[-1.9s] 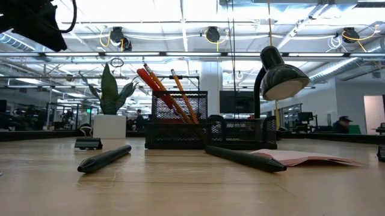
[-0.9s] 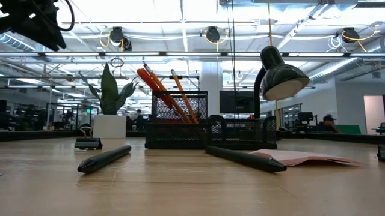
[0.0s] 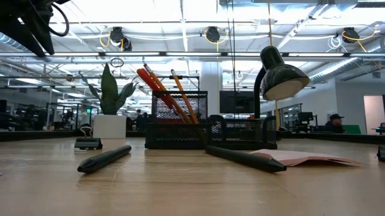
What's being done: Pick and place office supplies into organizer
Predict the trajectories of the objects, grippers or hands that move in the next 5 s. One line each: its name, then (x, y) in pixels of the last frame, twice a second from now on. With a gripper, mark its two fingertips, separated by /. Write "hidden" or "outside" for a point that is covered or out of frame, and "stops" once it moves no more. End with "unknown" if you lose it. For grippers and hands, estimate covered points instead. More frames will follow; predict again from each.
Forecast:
left gripper: (43, 57)/(52, 54) (49, 62)/(60, 60) (55, 71)/(66, 67) (53, 83)/(65, 80) (56, 88)/(68, 85) (66, 94)/(78, 92) (67, 105)/(79, 104) (69, 114)/(81, 113) (76, 119)/(87, 118) (81, 125)/(92, 123) (82, 129)/(92, 127)

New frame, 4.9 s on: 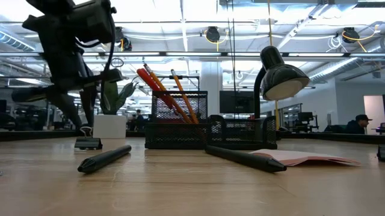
black pen: hidden hidden hidden hidden hidden hidden (86, 142) (84, 141) (82, 135) (83, 122) (87, 101)
left gripper: (81, 128)/(91, 127) (85, 133)/(95, 131) (85, 138)/(95, 136) (85, 141)/(96, 139) (85, 142)/(96, 140) (85, 142)/(94, 140) (85, 142)/(90, 140) (82, 141)/(88, 140) (80, 135)/(86, 134) (81, 123)/(87, 121) (85, 101)/(91, 100)

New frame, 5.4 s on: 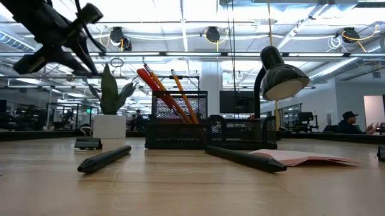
black pen: (94, 74) (117, 17) hidden hidden hidden hidden hidden hidden hidden hidden hidden
left gripper: (91, 75)/(97, 74) (115, 20)/(119, 16) outside outside outside outside outside outside outside outside outside

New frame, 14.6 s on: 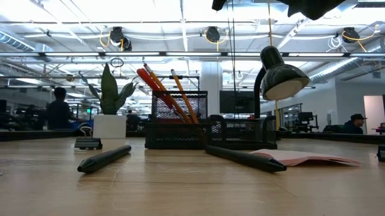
black pen: hidden (181, 1) (194, 14) (197, 27) (197, 39) (196, 51) (194, 64) (195, 69) (196, 72) (197, 74) (188, 92)
right gripper: outside outside (186, 22)/(188, 26) (189, 39)/(191, 43) (190, 53)/(192, 56) (190, 65)/(191, 67) (190, 77)/(191, 79) (191, 81)/(192, 83) (192, 84)/(193, 85) stops

